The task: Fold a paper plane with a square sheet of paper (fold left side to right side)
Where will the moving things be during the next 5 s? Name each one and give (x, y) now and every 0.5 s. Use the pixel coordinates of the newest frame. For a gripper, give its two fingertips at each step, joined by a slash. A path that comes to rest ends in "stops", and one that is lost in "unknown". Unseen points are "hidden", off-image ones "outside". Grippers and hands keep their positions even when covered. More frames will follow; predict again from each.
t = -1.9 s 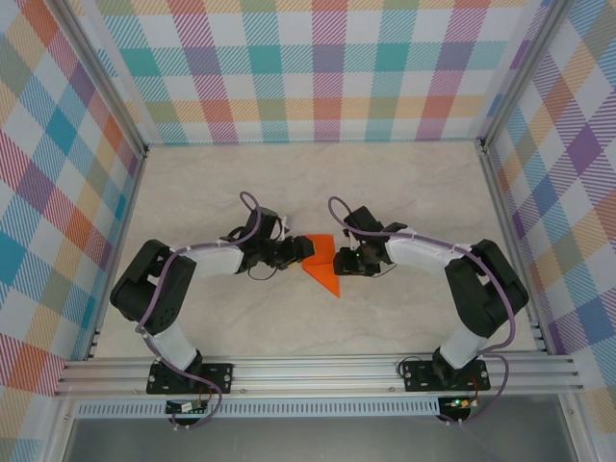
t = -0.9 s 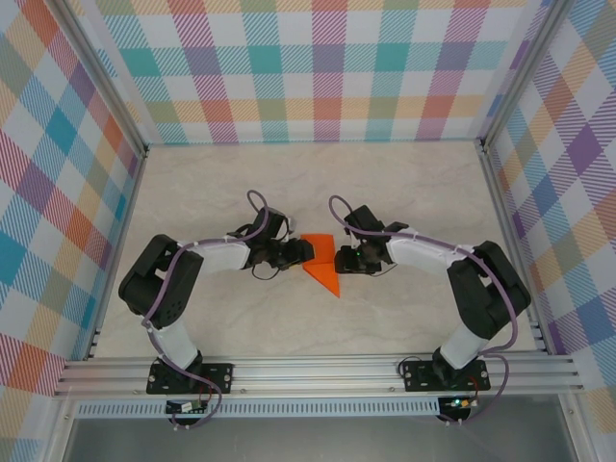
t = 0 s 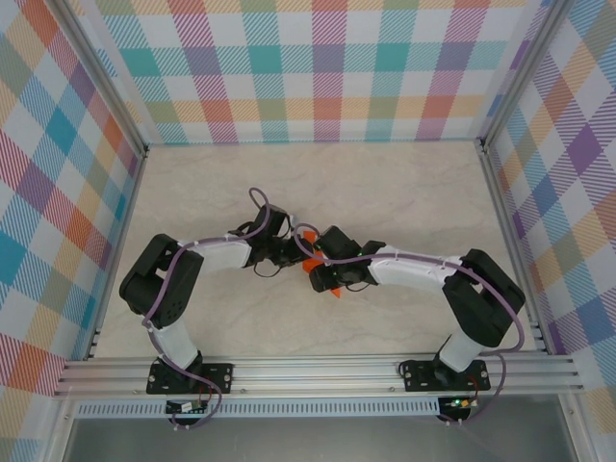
robot's left gripper: (309, 257)/(314, 255) (314, 249)/(319, 247) (314, 252)/(319, 249) (301, 255)/(315, 248) (284, 240)/(299, 229) (294, 265)/(303, 257) (310, 268)/(316, 263) stops
robot's right gripper: (317, 281)/(331, 275) (319, 279)/(334, 273) (323, 277)/(332, 272) (323, 275)/(327, 273) (325, 280)/(329, 278) (324, 281)/(327, 280) (324, 280)/(327, 279) (321, 280)/(328, 279) (327, 264)/(338, 264) (320, 276)/(331, 276) (319, 285)/(329, 284)

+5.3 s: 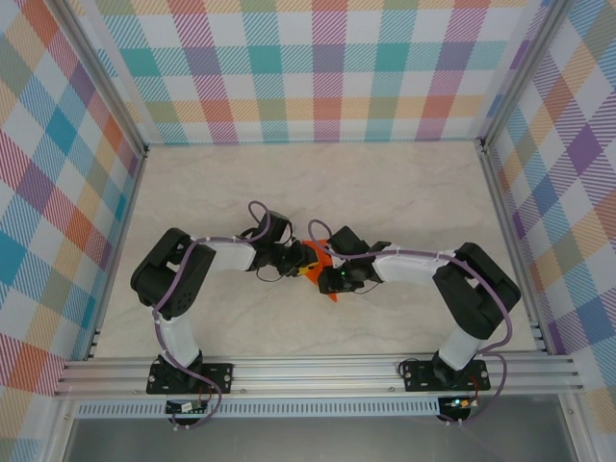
robot's right gripper: (322, 288)/(331, 287) (327, 289)/(334, 288) (324, 291)/(334, 287) (326, 293)/(333, 290) (329, 292)/(331, 291) (326, 293)/(336, 290) (325, 265)/(332, 265) (320, 259)/(326, 261) (319, 260)/(323, 261) (322, 262)/(323, 262) (330, 260)/(330, 260)

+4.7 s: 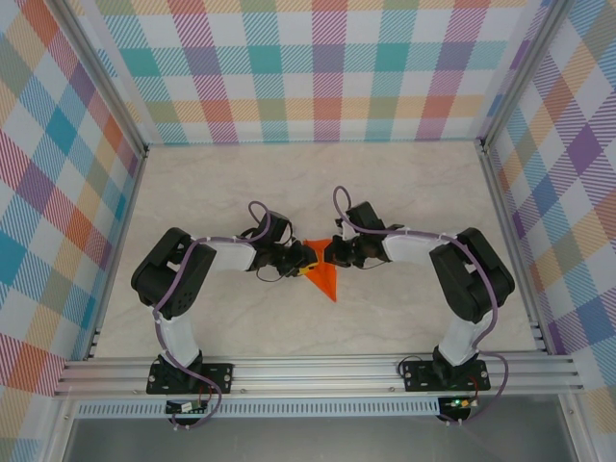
robot's left gripper: (313, 268)/(318, 264) (313, 268)/(318, 264) (314, 268)/(318, 264) (314, 267)/(319, 263) (322, 247)/(327, 244) (326, 257)/(330, 254) (330, 256)/(334, 253) (330, 256)/(333, 253) (324, 261)/(327, 259) stops
robot's right gripper: (325, 260)/(325, 260) (333, 260)/(333, 260) (334, 261)/(334, 261) (334, 263)/(334, 263) (334, 264)/(334, 264) (334, 264)/(334, 264) (334, 264)/(334, 264) (334, 264)/(334, 264) (334, 264)/(334, 264) (332, 259)/(338, 260) (327, 271)/(330, 271)

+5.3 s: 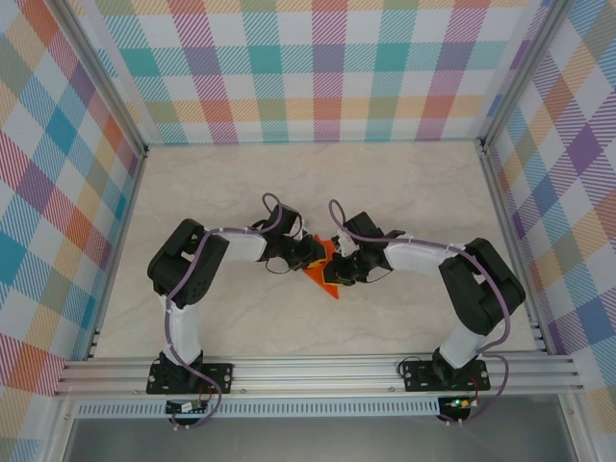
robot's right gripper: (324, 282)/(326, 282) (326, 284)/(328, 284) (328, 287)/(331, 287) (328, 290)/(331, 290) (330, 290)/(332, 291) (331, 292)/(334, 292) (336, 301)/(338, 301) (337, 295)/(339, 295) (322, 285)/(325, 285) (329, 288)/(332, 288) (328, 285)/(331, 285)

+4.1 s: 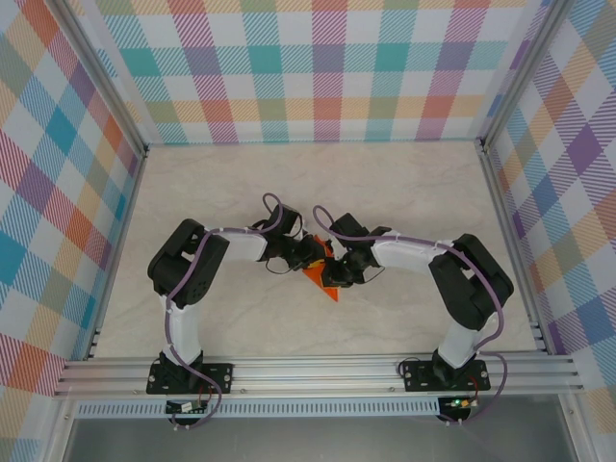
robot's right gripper: (324, 286)/(327, 286) (329, 288)/(332, 288) (324, 282)/(327, 282) (324, 285)/(327, 286) (328, 288)/(331, 288) (331, 292)/(334, 292) (338, 303)/(341, 302) (330, 289)/(333, 289) (329, 292)/(332, 292) (334, 296)/(336, 297) (334, 297)/(334, 297)

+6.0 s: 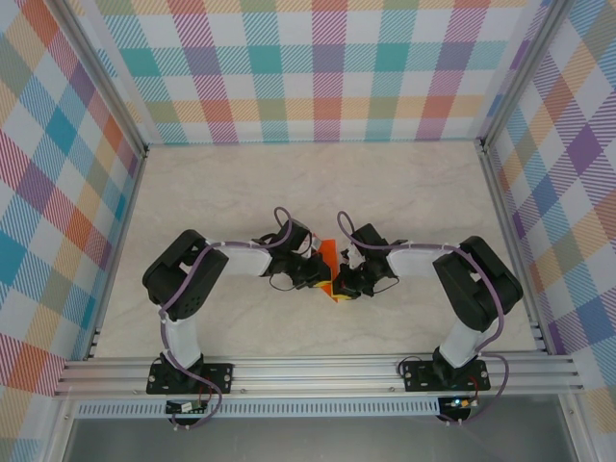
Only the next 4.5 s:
orange folded paper: (323, 265) (327, 264) (326, 264) (326, 264) (326, 264) (326, 263) (327, 262) (327, 262) (324, 216) (316, 190)
robot's left gripper: (331, 282)/(332, 281) (331, 280)/(332, 279) (328, 265)/(330, 264) (324, 244)/(325, 243) (306, 220)/(309, 218) (293, 227)/(301, 221) (321, 259)/(329, 254) (331, 249)/(331, 249) (322, 201)/(322, 201) (312, 172)/(312, 172)
robot's right gripper: (334, 297)/(334, 297) (334, 297)/(334, 297) (334, 297)/(334, 297) (334, 297)/(334, 297) (334, 296)/(334, 296) (351, 258)/(366, 261) (363, 259)/(379, 263) (361, 262)/(381, 267) (358, 239)/(372, 248) (342, 225)/(345, 228)

